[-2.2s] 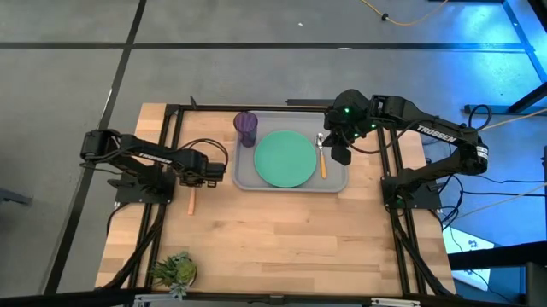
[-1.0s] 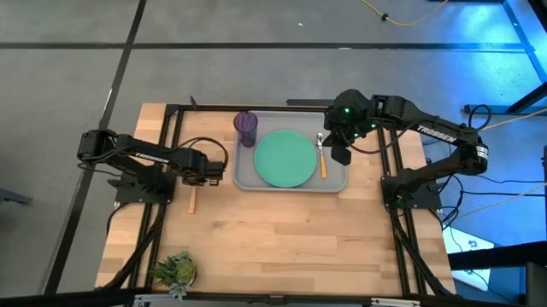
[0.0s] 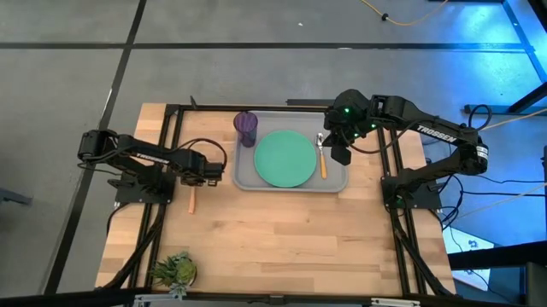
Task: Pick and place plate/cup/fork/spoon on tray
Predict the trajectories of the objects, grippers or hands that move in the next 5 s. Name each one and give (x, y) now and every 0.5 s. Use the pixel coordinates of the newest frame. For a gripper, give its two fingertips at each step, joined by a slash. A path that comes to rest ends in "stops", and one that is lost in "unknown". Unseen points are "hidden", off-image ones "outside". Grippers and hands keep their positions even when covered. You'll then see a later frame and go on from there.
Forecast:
fork with peach handle: (193, 189) (193, 189) (193, 188) (208, 188) (230, 185) (252, 182) (265, 182) (271, 181) stops
robot's left gripper: (193, 180)/(195, 181) (194, 182)/(196, 182) (195, 183)/(196, 183) (211, 181)/(212, 181) (235, 176)/(235, 176) (260, 174)/(260, 174) (273, 172)/(273, 172) (279, 177)/(279, 177) stops
robot's right gripper: (323, 146)/(323, 145) (323, 146)/(323, 145) (323, 146)/(323, 145) (325, 146)/(325, 145) (325, 151)/(325, 150) (317, 161)/(317, 160) (305, 165)/(303, 161) (297, 166)/(295, 162) (296, 166)/(295, 162) (294, 168)/(292, 165) (293, 168)/(293, 167)

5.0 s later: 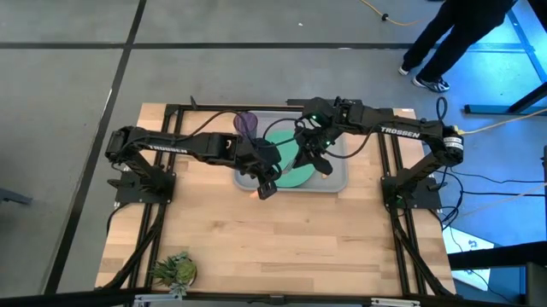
fork with peach handle: (272, 180) (272, 180) (272, 180) (273, 177) (275, 176) (299, 177) (330, 177) (344, 170) hidden (359, 175) (366, 217)
robot's left gripper: (280, 175)/(280, 175) (280, 175)/(280, 175) (280, 175)/(280, 175) (279, 175)/(279, 175) (279, 172)/(280, 175) (274, 171)/(275, 174) (271, 171)/(272, 174) (271, 171)/(272, 174) (272, 170)/(272, 173) (265, 161)/(266, 164) (263, 144)/(264, 147)
robot's right gripper: (293, 168)/(293, 167) (294, 170)/(292, 166) (292, 168)/(290, 165) (291, 170)/(291, 170) (291, 170)/(291, 170) (304, 177)/(304, 176) (330, 182)/(330, 182) (349, 186)/(349, 186) (352, 157)/(353, 157) (355, 182)/(355, 182) (362, 209)/(362, 209)

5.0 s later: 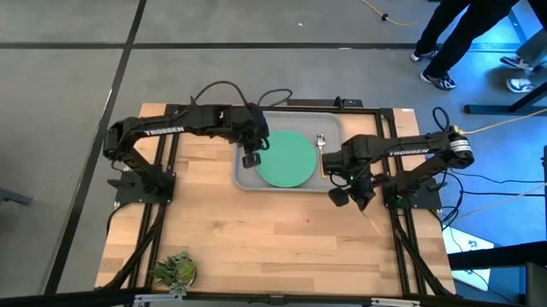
fork with peach handle: (366, 217) (362, 220) (358, 223) (354, 226) (349, 225) stops
robot's left gripper: (263, 144)/(264, 147) (260, 130)/(260, 133) (260, 129)/(260, 132) (260, 129)/(260, 132) (260, 129)/(260, 132) (260, 129)/(260, 132) (262, 135)/(261, 138) (283, 159)/(281, 162) (299, 179)/(298, 181) stops
robot's right gripper: (362, 209)/(362, 209) (352, 212)/(352, 212) (346, 212)/(346, 212) (336, 209)/(336, 209) (330, 204)/(332, 204) (330, 199)/(333, 198) (315, 177)/(318, 176) (332, 167)/(335, 165) (346, 192)/(348, 189) (345, 226)/(347, 223) (341, 226)/(344, 224)

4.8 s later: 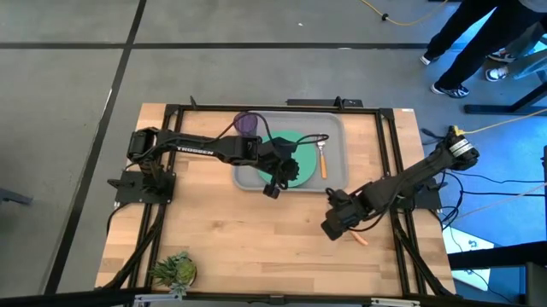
fork with peach handle: (348, 224) (348, 224) (348, 224) (347, 226) (352, 218) (356, 211) (355, 211) hidden (348, 231) stops
gray tray: (291, 151) (291, 151) (291, 151) (291, 151) (292, 150) (293, 150) (290, 151) (286, 156) (287, 162) stops
green plate: (285, 159) (285, 159) (285, 159) (285, 159) (287, 158) (287, 157) (284, 158) (280, 163) (280, 168) stops
spoon with orange handle: (322, 155) (322, 155) (322, 155) (322, 155) (324, 154) (324, 153) (320, 155) (318, 162) (318, 168) stops
robot's left gripper: (299, 175)/(298, 178) (299, 174)/(297, 176) (298, 172)/(297, 175) (298, 172)/(297, 175) (298, 172)/(297, 175) (298, 171)/(296, 174) (297, 171)/(296, 173) (297, 171)/(296, 173) (297, 171)/(296, 173) (297, 185)/(295, 187) (296, 209)/(296, 209)
robot's right gripper: (338, 226)/(341, 224) (343, 224)/(346, 223) (343, 224)/(346, 223) (344, 225)/(347, 224) (350, 213)/(352, 212) (354, 208)/(356, 207) (346, 212)/(348, 211) (343, 222)/(345, 221) (344, 229)/(345, 228) stops

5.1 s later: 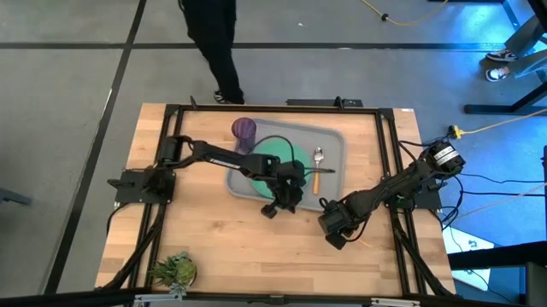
fork with peach handle: (349, 233) (350, 235) (350, 235) hidden hidden hidden (352, 194) (345, 175) (339, 161) (337, 160) (333, 154)
gray tray: (286, 163) (287, 165) (287, 165) (288, 160) (288, 155) (289, 150) stops
green plate: (279, 170) (280, 171) (280, 171) (282, 165) (284, 159) (286, 153) stops
purple cup: (244, 135) (245, 136) (245, 136) (250, 129) (254, 123) (258, 117) hidden hidden hidden hidden hidden
spoon with orange handle: (317, 170) (317, 172) (317, 172) (319, 166) (321, 160) (322, 154) stops
robot's left gripper: (294, 213)/(294, 213) (296, 214)/(296, 214) (299, 212)/(299, 212) (303, 198)/(303, 198) (304, 192)/(304, 192) (307, 190)/(307, 190) (296, 164)/(296, 164) (283, 134)/(283, 134) (280, 124)/(280, 124) stops
robot's right gripper: (345, 232)/(346, 230) (346, 234)/(347, 233) (345, 234)/(346, 232) (344, 235)/(345, 234) (344, 234)/(345, 233) (352, 220)/(353, 218) (355, 188)/(357, 187) (349, 167)/(351, 167) (339, 165)/(340, 164) (336, 162)/(338, 161) (333, 154)/(336, 153)

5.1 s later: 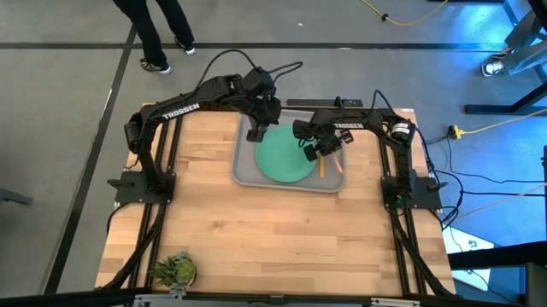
robot's right gripper: (332, 153)/(335, 151) (328, 152)/(330, 151) (325, 150)/(330, 148) (328, 152)/(332, 150) (325, 147)/(329, 145) (328, 148)/(332, 147) (327, 148)/(328, 147) (332, 145)/(334, 144) (345, 138)/(346, 137) (355, 130)/(356, 128) (354, 137)/(354, 135)

